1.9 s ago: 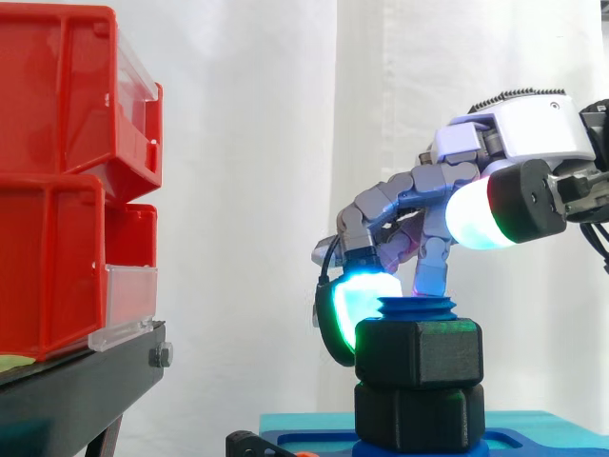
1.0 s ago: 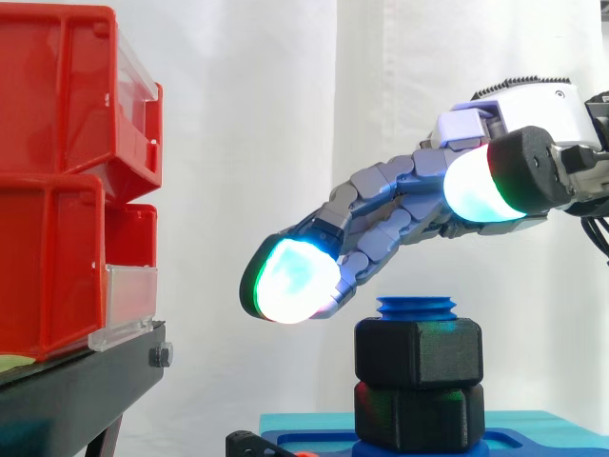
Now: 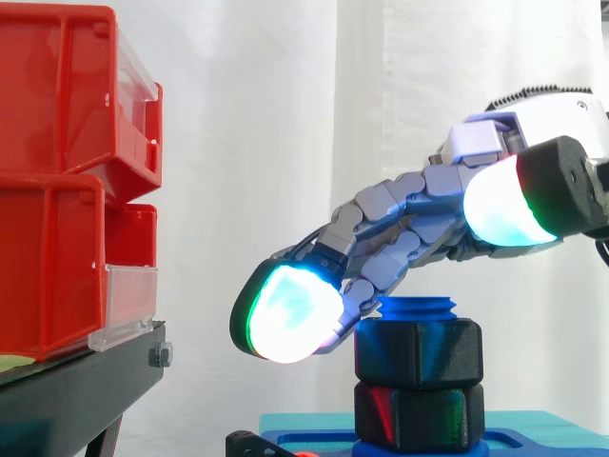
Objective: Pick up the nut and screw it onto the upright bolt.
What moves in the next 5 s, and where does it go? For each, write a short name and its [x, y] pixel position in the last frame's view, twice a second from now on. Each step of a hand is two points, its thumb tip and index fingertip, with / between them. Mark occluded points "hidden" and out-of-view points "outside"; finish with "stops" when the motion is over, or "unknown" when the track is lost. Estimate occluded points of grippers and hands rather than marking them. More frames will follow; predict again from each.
robot hand with glowing fingertips: [469, 207]/[276, 353] [456, 191]/[260, 334] [457, 201]/[268, 343] [460, 217]/[281, 360] [462, 229]/[295, 370] [457, 239]/[322, 373] [451, 241]/[341, 371] [445, 234]/[349, 366] [445, 238]/[352, 369] [449, 243]/[349, 374] [453, 251]/[347, 381]

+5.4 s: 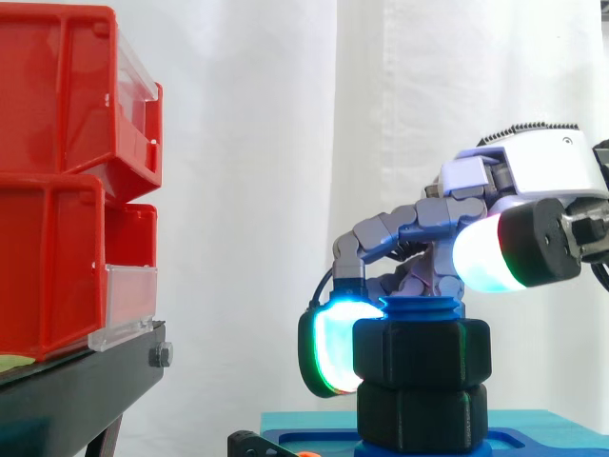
robot hand with glowing fingertips: [458, 259]/[345, 388] [465, 275]/[346, 400] [464, 278]/[348, 401] [462, 277]/[350, 400] [462, 275]/[351, 398] [456, 265]/[349, 388] [449, 246]/[351, 378] [450, 228]/[350, 350] [490, 186]/[374, 290] [555, 129]/[432, 243] [591, 101]/[476, 233]

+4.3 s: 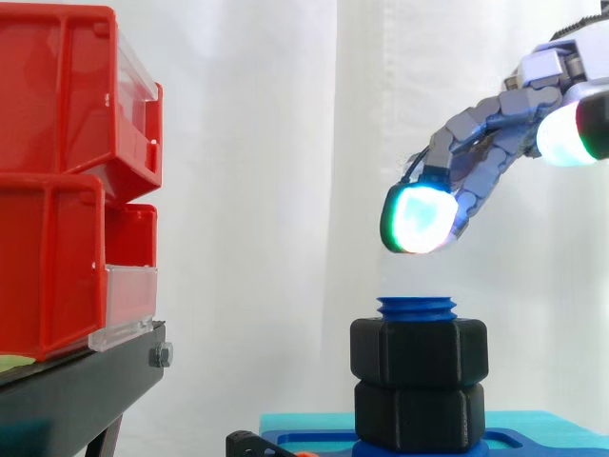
robot hand with glowing fingertips: [540, 140]/[415, 248] [576, 112]/[458, 237] [603, 86]/[491, 228] [594, 66]/[483, 223] [588, 54]/[479, 221] stops

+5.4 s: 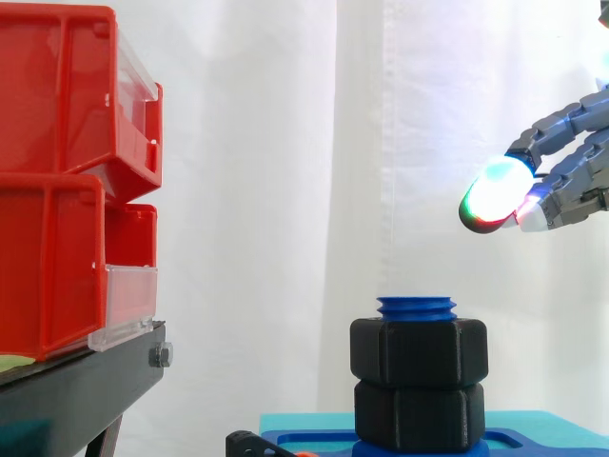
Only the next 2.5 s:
robot hand with glowing fingertips: [589, 53]/[481, 223] [589, 54]/[482, 224] [607, 84]/[498, 254] [602, 77]/[493, 247] [595, 68]/[487, 238] [595, 68]/[486, 237]

